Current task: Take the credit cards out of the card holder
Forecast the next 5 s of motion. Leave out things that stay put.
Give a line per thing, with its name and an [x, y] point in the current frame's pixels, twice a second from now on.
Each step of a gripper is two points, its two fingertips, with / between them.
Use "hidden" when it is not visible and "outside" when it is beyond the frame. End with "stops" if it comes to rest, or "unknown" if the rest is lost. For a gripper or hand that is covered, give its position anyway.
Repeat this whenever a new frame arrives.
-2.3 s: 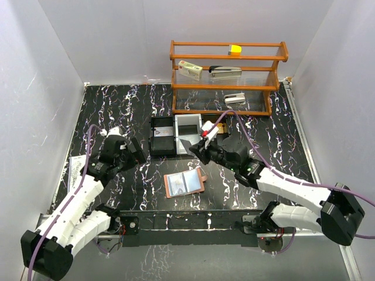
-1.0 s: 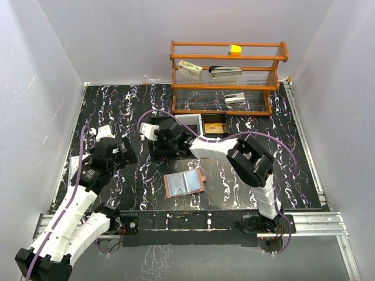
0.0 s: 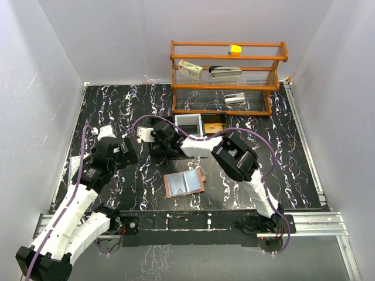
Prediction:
robot's right gripper: [162, 132]/[163, 128] [162, 135]/[164, 125] [162, 134]/[166, 123] [159, 130]/[165, 119] [172, 117]/[188, 106] [183, 146]/[198, 142] [179, 177]/[191, 176] [172, 178]/[185, 176] [170, 182]/[183, 178] [171, 182]/[182, 178] [173, 180]/[176, 179]

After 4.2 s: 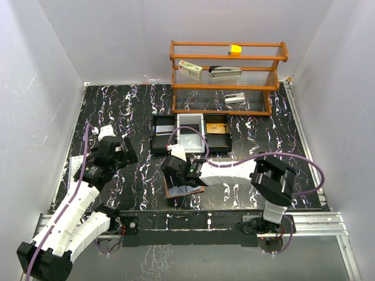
robot's left gripper: [112, 158]/[133, 152] [113, 159]/[133, 152] [115, 159]/[135, 153] [117, 158]/[137, 153] [117, 158]/[137, 153] [117, 158]/[137, 153] [117, 158]/[137, 153] [118, 158]/[138, 153] [145, 169]/[159, 165] [153, 174]/[165, 170] [154, 176]/[165, 172]
robot's right gripper: [170, 182]/[182, 178] [172, 181]/[179, 178] [175, 180]/[175, 180] [172, 183]/[177, 181] [162, 181]/[174, 177] [164, 181]/[176, 177] [166, 180]/[177, 177] [169, 181]/[176, 179] [171, 181]/[178, 179] stops

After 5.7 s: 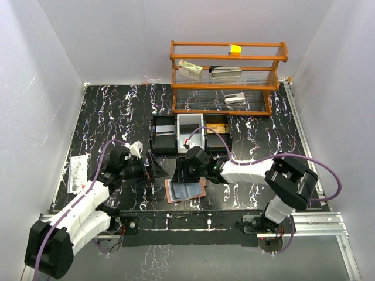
robot's left gripper: [156, 178]/[167, 174] [162, 185]/[172, 182] [167, 190]/[174, 188] [170, 191]/[176, 189] [169, 190]/[175, 188] [170, 190]/[176, 189] [170, 190]/[176, 188] [170, 191]/[176, 189] [174, 185]/[180, 184] [180, 190]/[184, 189] [182, 189]/[186, 189]

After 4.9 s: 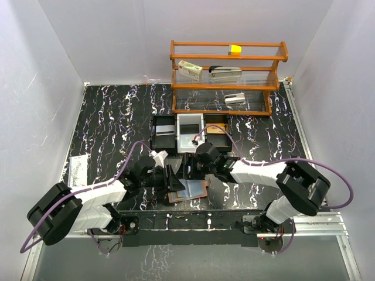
robot's left gripper: [182, 190]/[185, 189] [190, 187]/[194, 186] [192, 185]/[198, 184] [187, 185]/[193, 184] [188, 184]/[195, 182] [189, 186]/[195, 183] [191, 183]/[197, 181] [188, 184]/[195, 182] [188, 185]/[194, 183] [189, 186]/[192, 185] [189, 184]/[191, 184]
robot's right gripper: [176, 177]/[185, 177] [187, 166]/[199, 167] [198, 168]/[206, 169] [195, 181]/[199, 181] [198, 182]/[204, 182] [196, 180]/[201, 181] [196, 186]/[200, 187] [198, 187]/[202, 187] [198, 186]/[202, 187] [198, 187]/[202, 187] [194, 180]/[198, 181]

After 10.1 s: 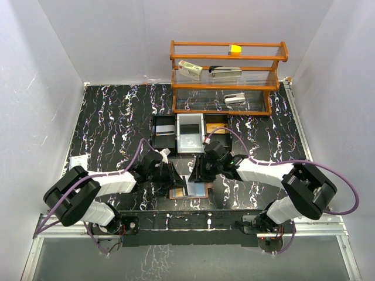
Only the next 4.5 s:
white card with black stripe: [189, 186] [187, 184] [179, 179] [176, 178] [173, 176] [174, 173] [174, 176] [174, 170] [175, 166] [175, 165]
robot's left gripper: [186, 186]/[187, 185] [188, 185]/[188, 185] [179, 179]/[179, 179] [172, 178]/[172, 178] [174, 177]/[174, 177] [174, 174]/[174, 174] [172, 179]/[172, 179] [173, 173]/[173, 173] [171, 169]/[171, 169] [170, 169]/[170, 169]
robot's right gripper: [190, 180]/[194, 181] [193, 182]/[197, 183] [189, 179]/[193, 180] [182, 180]/[186, 181] [183, 175]/[192, 176] [184, 167]/[194, 169] [179, 174]/[185, 175] [175, 172]/[179, 173] [177, 164]/[179, 165] [176, 164]/[177, 164]

